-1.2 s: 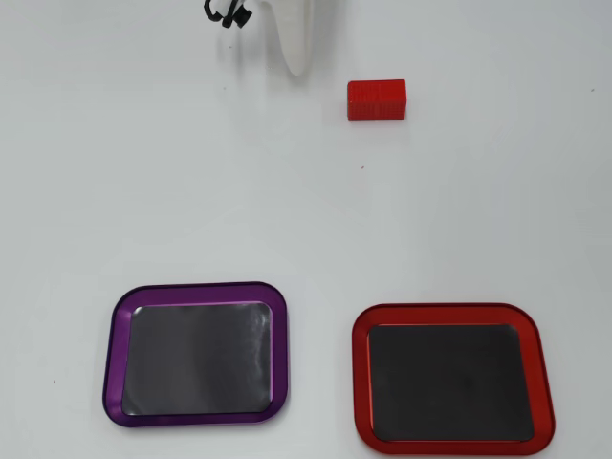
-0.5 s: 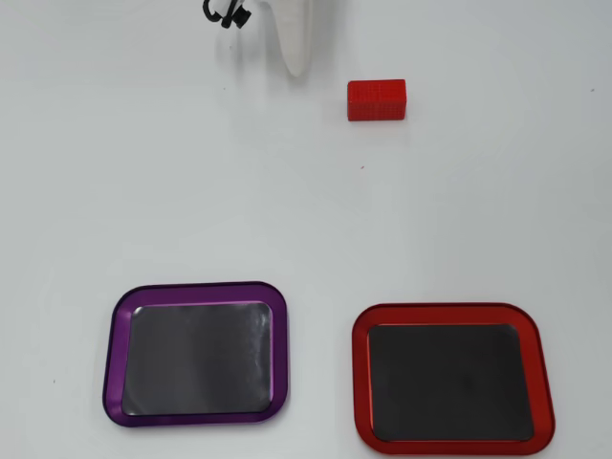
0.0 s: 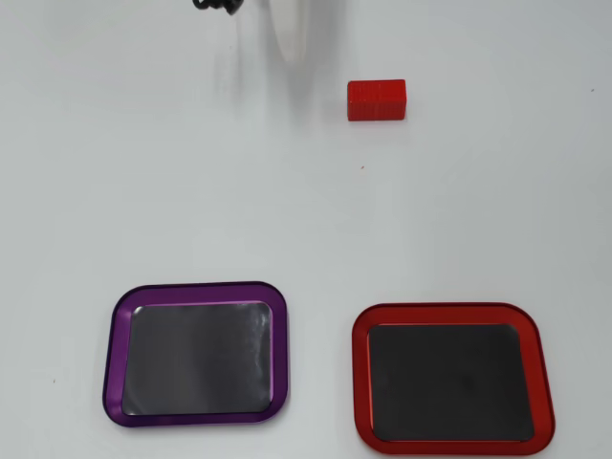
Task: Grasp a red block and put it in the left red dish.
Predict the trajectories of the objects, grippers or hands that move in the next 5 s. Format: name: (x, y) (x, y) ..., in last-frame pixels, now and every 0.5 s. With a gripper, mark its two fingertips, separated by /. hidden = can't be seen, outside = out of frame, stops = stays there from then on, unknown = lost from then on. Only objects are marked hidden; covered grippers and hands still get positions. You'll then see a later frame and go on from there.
red block: (377, 100) (377, 100) (376, 98) (376, 96) (377, 95) (379, 109) (448, 112) (508, 254) (466, 330) (436, 333) (440, 328)
gripper: (284, 40)/(284, 40) (322, 46)/(319, 76) (372, 40)/(372, 77) (371, 77)/(371, 111) (376, 90)/(382, 121) (384, 104)/(386, 111) (455, 122)/(460, 121) (512, 272)/(519, 274) (450, 333)/(453, 338) (431, 326)/(436, 331) (439, 319)/(444, 324)

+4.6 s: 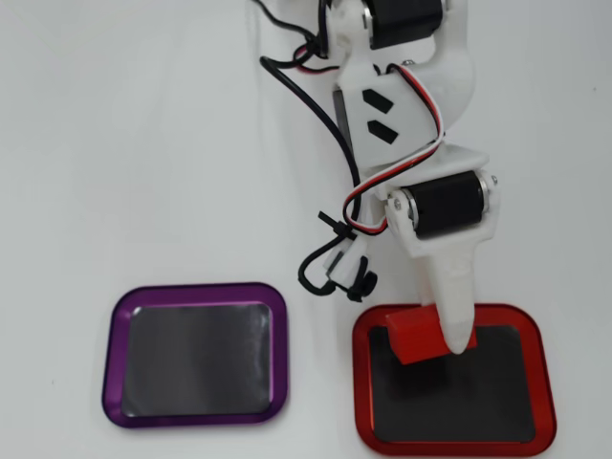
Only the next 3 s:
red block: (431, 331) (442, 327) (482, 404) stops
gripper: (428, 322)/(434, 327) (439, 319)/(445, 324) (442, 321)/(461, 338) (452, 165)/(473, 167) outside (286, 6)/outside (294, 77)/(290, 87)

